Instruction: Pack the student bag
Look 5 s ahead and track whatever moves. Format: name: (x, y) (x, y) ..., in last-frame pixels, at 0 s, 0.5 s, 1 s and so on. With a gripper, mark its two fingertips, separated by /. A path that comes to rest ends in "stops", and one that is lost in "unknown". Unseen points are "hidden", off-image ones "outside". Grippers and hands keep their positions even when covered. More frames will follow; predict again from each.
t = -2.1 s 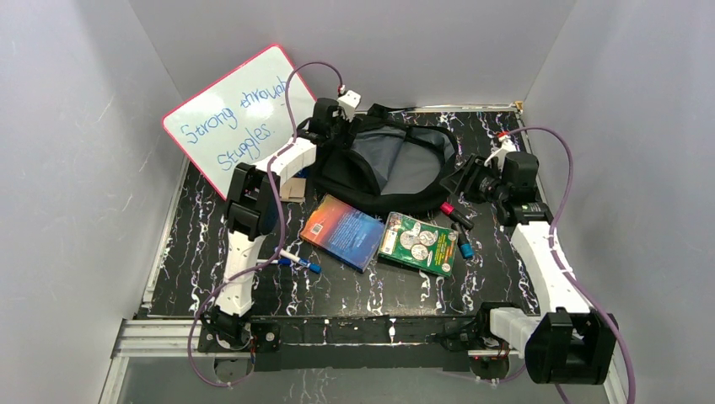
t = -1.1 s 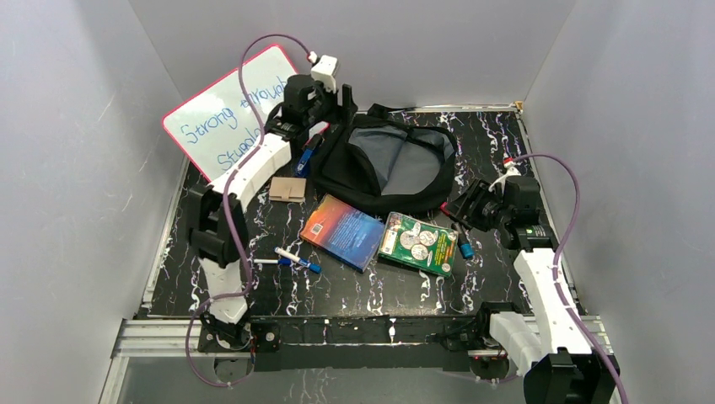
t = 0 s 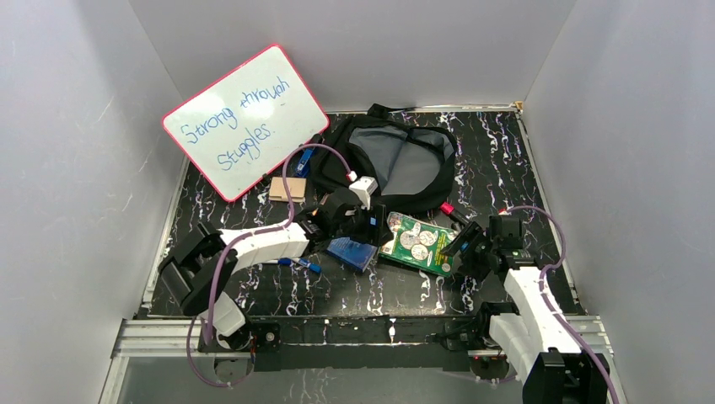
left gripper: (382, 208)/(381, 244) (386, 210)/(386, 245) (383, 210)/(383, 241) (382, 211)/(381, 239) (382, 213)/(381, 236) (392, 219)/(388, 234) (396, 230)/(391, 246) (399, 245)/(392, 263) (400, 249)/(392, 267) (399, 247)/(392, 271) (398, 240)/(399, 288)
right gripper: (442, 252)/(460, 271) (438, 252)/(456, 274) (437, 253)/(451, 270) (438, 253)/(450, 269) (440, 253)/(452, 268) (447, 243)/(458, 256) (450, 238)/(460, 249) (451, 235)/(458, 243) (452, 230)/(458, 238) (452, 225)/(458, 232) (450, 220)/(456, 225)

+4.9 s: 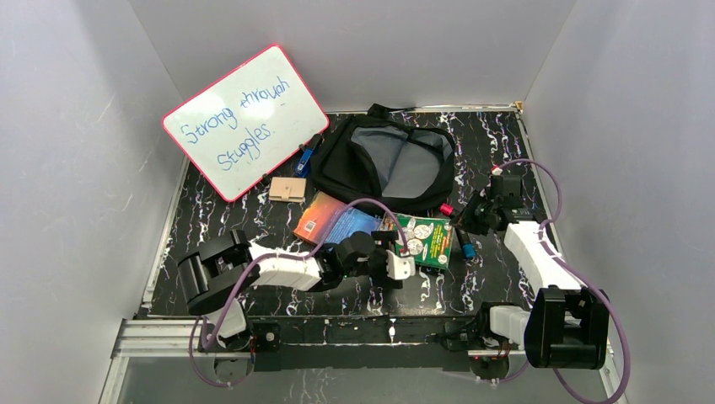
green book: (417, 240) (412, 240) (408, 240) (407, 240) (407, 240) (407, 240) (407, 240) (415, 236) (445, 211) (459, 184) (463, 163)
left gripper: (393, 235)/(397, 282) (402, 238)/(411, 286) (406, 239)/(420, 282) (406, 244)/(420, 279) (406, 244)/(421, 279) (406, 245)/(422, 280) (407, 246)/(423, 281) (404, 238)/(423, 269) (409, 201)/(408, 233) (390, 162)/(394, 204) (373, 139)/(386, 185)
right gripper: (451, 222)/(457, 228) (446, 221)/(452, 226) (444, 222)/(449, 227) (441, 226)/(453, 238) (432, 239)/(451, 261) (427, 245)/(441, 264) (428, 246)/(440, 259) (434, 242)/(444, 251) (460, 218)/(468, 228) (472, 192)/(479, 203) (474, 173)/(481, 184)

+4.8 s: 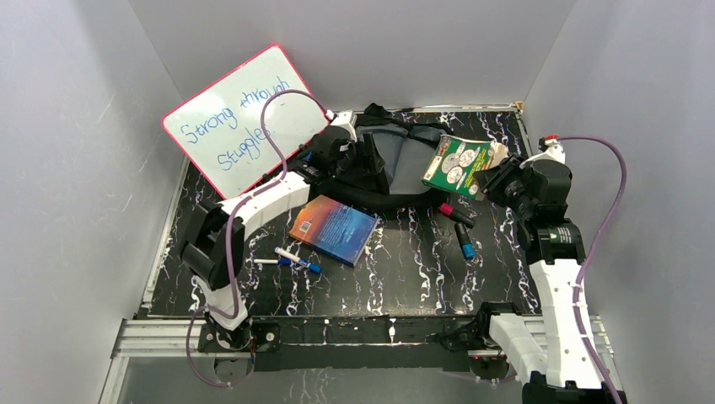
black backpack with gray lining: (384, 162) (384, 161) (383, 160) (383, 156) stops
green book: (463, 166) (461, 159) (456, 156) (443, 152) (430, 151) (420, 147) (397, 145) (377, 143) (367, 142) (364, 143) (363, 147)
left gripper: (372, 137)/(385, 186) (374, 142)/(385, 181) (370, 148)/(378, 164) (370, 146)/(373, 152) (370, 133)/(372, 138) (370, 132)/(372, 137) (370, 130)/(372, 135) (368, 127)/(371, 132) (367, 129)/(369, 134) (365, 132)/(367, 138) (361, 137)/(359, 147)
right gripper: (475, 175)/(481, 186) (473, 169)/(480, 180) (468, 165)/(475, 176) (456, 158)/(463, 168) (444, 155)/(452, 163) (434, 151)/(442, 159) (409, 146)/(419, 155) (393, 144)/(403, 153) (384, 143)/(393, 152) (390, 139)/(402, 151) (408, 145)/(424, 158)

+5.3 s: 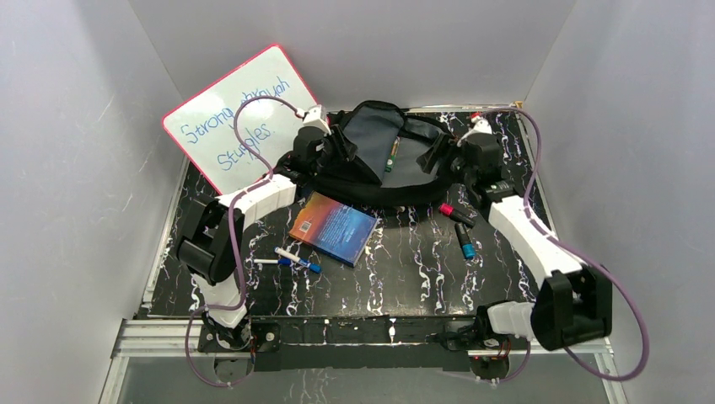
blue and orange book: (333, 229) (333, 229) (333, 229) (341, 230) (361, 235) (373, 237) stops
left gripper: (354, 146)/(345, 160) (324, 163)/(328, 187) (307, 179)/(317, 209) (316, 192)/(323, 223) (335, 203)/(342, 235) (346, 208)/(352, 241) (343, 203)/(348, 237) (341, 199)/(344, 233) (340, 207)/(344, 242) (345, 210)/(350, 244) (347, 209)/(352, 243)
right gripper: (419, 163)/(436, 176) (414, 205)/(434, 219) (409, 232)/(432, 246) (405, 236)/(429, 251) (402, 241)/(425, 258) (401, 245)/(422, 261) (404, 245)/(420, 257) (407, 245)/(418, 253) (403, 237)/(417, 247) (401, 231)/(414, 240) (402, 226)/(412, 234)

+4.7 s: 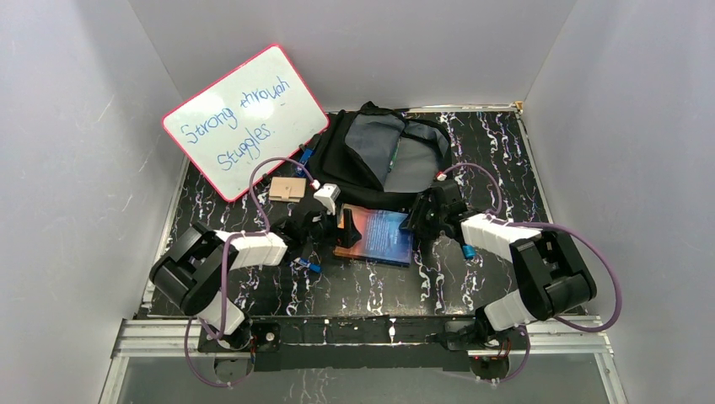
left gripper: (347, 211)/(353, 244) (347, 208)/(352, 241) (353, 222)/(340, 247) (353, 236)/(361, 288) (365, 244)/(378, 289) (371, 240)/(381, 274) (374, 252)/(383, 270) (374, 253)/(383, 271) (374, 257)/(385, 274) (374, 261)/(386, 277) (372, 243)/(387, 274)
right gripper: (400, 228)/(413, 237) (403, 225)/(411, 232) (403, 229)/(410, 233) (406, 227)/(412, 231) (405, 224)/(410, 229) (400, 219)/(407, 223) (402, 217)/(410, 223) (409, 217)/(428, 229) (404, 229)/(423, 241) (399, 241)/(417, 253) (403, 241)/(417, 248)

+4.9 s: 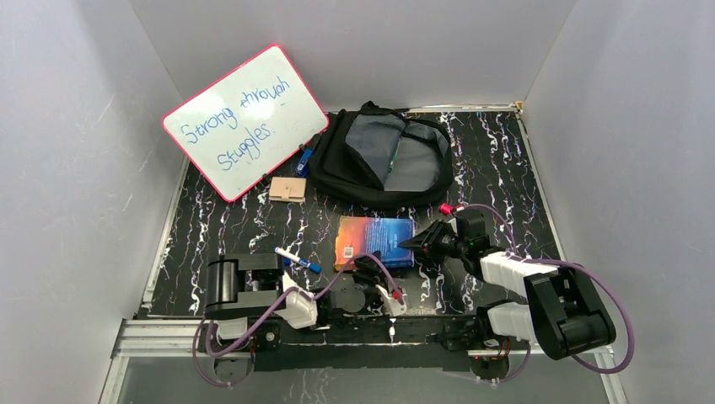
blue and orange book: (374, 242) (400, 226) (426, 210) (438, 181) (440, 158) (440, 147) (440, 144) (423, 149) (412, 146) (396, 141) (379, 137)
left gripper: (375, 253)/(391, 285) (358, 201)/(371, 234) (340, 149)/(350, 183) (349, 143)/(345, 162) (360, 146)/(352, 160) (359, 148)/(355, 155) (359, 138)/(355, 143) (358, 131)/(355, 136) (357, 125)/(354, 131) stops
right gripper: (399, 244)/(413, 251) (420, 228)/(432, 237) (441, 211)/(451, 223) (452, 187)/(461, 201) (449, 165)/(458, 178) (449, 154)/(457, 168) (451, 147)/(459, 160) (437, 149)/(449, 159) (428, 145)/(441, 155) (415, 141)/(428, 152) (398, 138)/(412, 151)

